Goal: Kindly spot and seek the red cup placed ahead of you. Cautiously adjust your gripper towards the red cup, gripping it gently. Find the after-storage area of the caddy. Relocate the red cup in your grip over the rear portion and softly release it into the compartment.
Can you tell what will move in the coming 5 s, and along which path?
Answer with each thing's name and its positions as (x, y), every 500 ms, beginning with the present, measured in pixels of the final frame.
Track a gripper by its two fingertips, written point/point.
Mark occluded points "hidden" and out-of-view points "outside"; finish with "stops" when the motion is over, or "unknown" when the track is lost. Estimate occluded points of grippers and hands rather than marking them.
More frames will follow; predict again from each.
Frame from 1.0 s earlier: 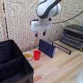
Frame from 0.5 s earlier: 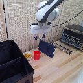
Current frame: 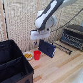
red plastic cup: (37, 55) (37, 55) (37, 55) (37, 55) (36, 53) (34, 47) (33, 42) (29, 37) (20, 33) (11, 35) (3, 42)
gripper: (43, 43)/(37, 44) (44, 48)/(37, 50) (44, 52)/(38, 53) (43, 52)/(39, 53) (40, 52)/(40, 52) (41, 47)/(40, 47) (39, 40)/(39, 40) (32, 32)/(32, 33) (24, 28)/(24, 28) (15, 31)/(14, 31) (6, 37)/(6, 37)

